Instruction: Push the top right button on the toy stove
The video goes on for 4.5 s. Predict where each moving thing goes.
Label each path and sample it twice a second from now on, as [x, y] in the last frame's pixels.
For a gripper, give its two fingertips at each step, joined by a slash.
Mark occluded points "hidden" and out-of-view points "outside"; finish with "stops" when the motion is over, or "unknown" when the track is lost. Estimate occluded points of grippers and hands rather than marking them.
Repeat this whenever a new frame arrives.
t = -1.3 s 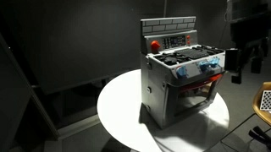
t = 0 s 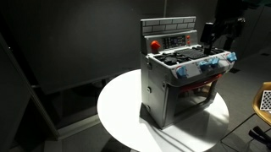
black robot gripper: [207, 54]/[227, 49] [193, 44]/[212, 41] [187, 39]/[206, 38] [189, 36]/[208, 35] [189, 37]/[208, 36] [192, 39]/[211, 37] [195, 41]/[214, 39] [201, 42]/[221, 39] [215, 38]/[236, 34] [225, 35]/[246, 29]

